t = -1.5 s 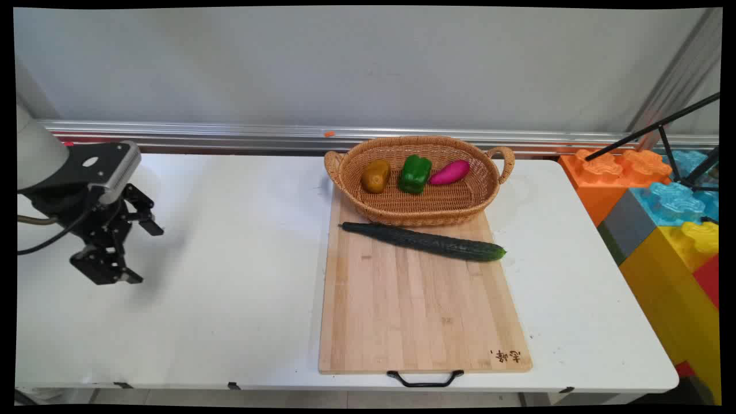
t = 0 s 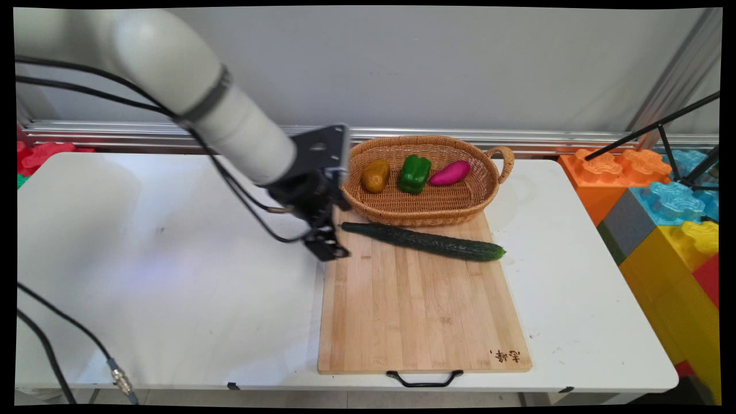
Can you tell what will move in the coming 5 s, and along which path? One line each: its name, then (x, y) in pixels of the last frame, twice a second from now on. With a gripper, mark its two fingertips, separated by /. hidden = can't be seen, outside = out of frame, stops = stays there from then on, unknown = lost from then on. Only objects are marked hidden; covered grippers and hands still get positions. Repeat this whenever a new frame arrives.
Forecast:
long green cucumber: (425, 243) (425, 243) (425, 243) (425, 243) (425, 243) (424, 243) (422, 244) (429, 222) (442, 187) stops
gripper: (346, 254)/(348, 208) (397, 259)/(394, 217) (432, 265)/(430, 223) (450, 269)/(452, 226) (456, 266)/(459, 232) (458, 262)/(461, 236) (459, 259)/(461, 238) (471, 234)/(471, 213) (484, 197)/(482, 176) (484, 188)/(480, 166) (478, 191)/(474, 169)

